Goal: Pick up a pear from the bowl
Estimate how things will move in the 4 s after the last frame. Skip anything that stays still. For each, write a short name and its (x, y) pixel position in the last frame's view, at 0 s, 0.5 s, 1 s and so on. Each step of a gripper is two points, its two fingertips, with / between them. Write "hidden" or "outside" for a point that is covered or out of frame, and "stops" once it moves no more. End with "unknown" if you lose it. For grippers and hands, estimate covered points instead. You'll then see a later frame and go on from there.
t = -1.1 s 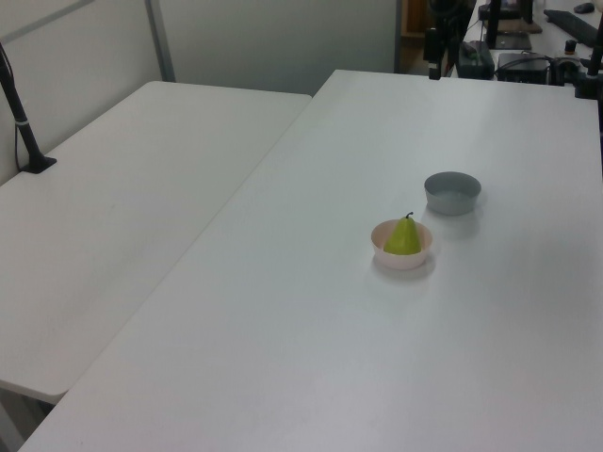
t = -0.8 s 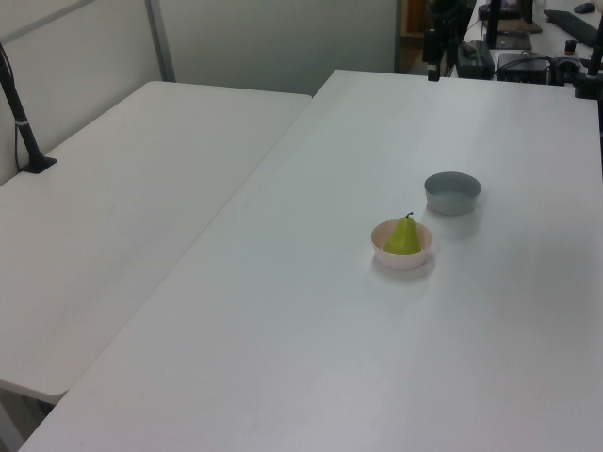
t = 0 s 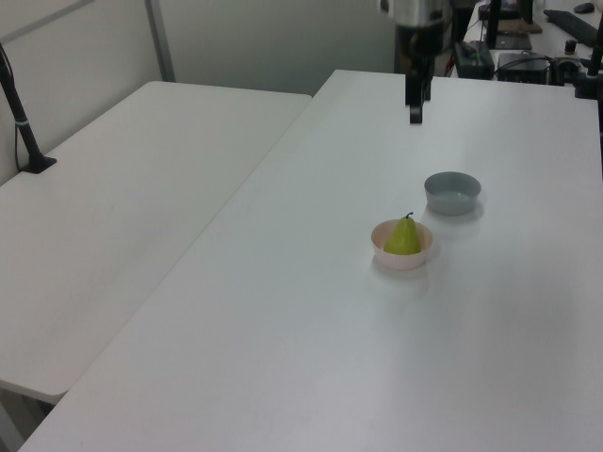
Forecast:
green pear: (402, 238) (402, 238) (401, 238) (397, 227) (391, 182) (389, 152) (384, 173) (380, 179) (379, 182)
gripper: (425, 102)/(416, 123) (411, 189)/(410, 216) (407, 222)/(409, 251) (403, 232)/(405, 258) (396, 170)/(394, 193) (398, 147)/(390, 167) (392, 173)/(384, 193) (388, 166)/(379, 190) (404, 105)/(391, 127)

